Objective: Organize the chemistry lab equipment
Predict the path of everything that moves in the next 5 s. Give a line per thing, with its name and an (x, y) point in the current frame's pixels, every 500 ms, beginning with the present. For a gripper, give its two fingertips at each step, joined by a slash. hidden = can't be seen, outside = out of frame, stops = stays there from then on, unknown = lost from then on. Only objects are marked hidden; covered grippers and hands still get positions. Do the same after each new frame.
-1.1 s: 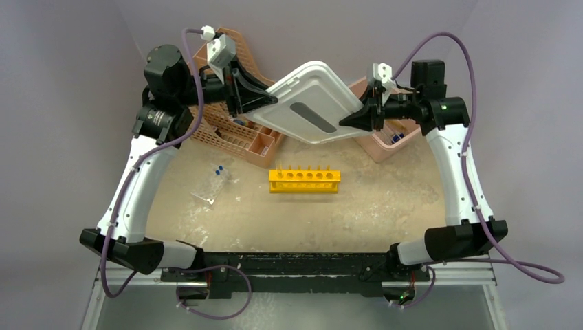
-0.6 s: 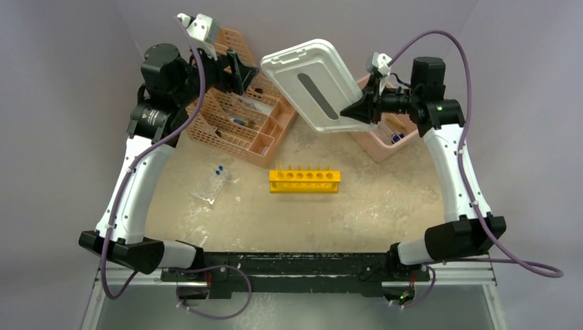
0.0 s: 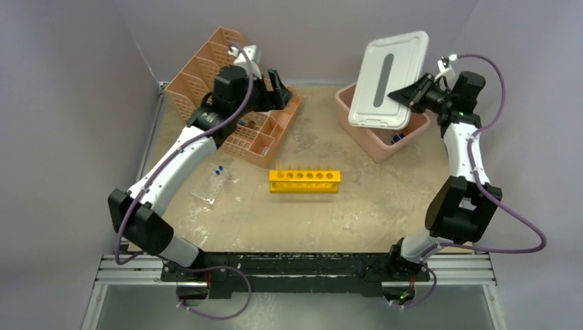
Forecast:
white bin lid with grey handle strip: (387, 80) (380, 99) (381, 103) (383, 106) (383, 108) (383, 109) (384, 107) (384, 104) (382, 106) (379, 111) (379, 111)
robot's left gripper: (269, 94)/(290, 93) (292, 104)/(312, 102) (310, 109)/(330, 106) (313, 110)/(332, 108) (300, 115)/(317, 112) (292, 116)/(308, 113) (293, 117)/(308, 115) (295, 118)/(308, 116) (297, 121)/(310, 120) stops
robot's right gripper: (388, 94)/(389, 95) (386, 102)/(386, 105) (389, 108)/(391, 119) (409, 108)/(421, 123) (372, 83)/(387, 89) (351, 88)/(362, 90) (356, 93)/(362, 95) (358, 101)/(358, 101) (361, 109)/(361, 108) (360, 117)/(360, 117) (358, 118)/(359, 118)

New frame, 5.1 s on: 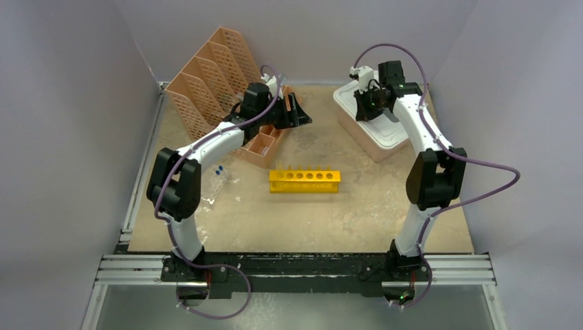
robot's left gripper: (299, 122)/(311, 120) (299, 122)/(311, 120) (299, 122)/(311, 120) (299, 123)/(311, 121) (299, 123)/(311, 122) (298, 124)/(311, 122) (298, 125)/(310, 123) (297, 126)/(310, 124) (279, 115)/(298, 113) (241, 104)/(267, 99) (190, 117)/(220, 108)
robot's right gripper: (359, 117)/(360, 117) (364, 110)/(364, 110) (361, 114)/(362, 114) (360, 115)/(361, 114) (352, 110)/(358, 106) (351, 109)/(360, 105) (348, 112)/(356, 109) (370, 85)/(386, 82) (395, 105)/(412, 110) (398, 104)/(414, 110) (400, 116)/(426, 125)

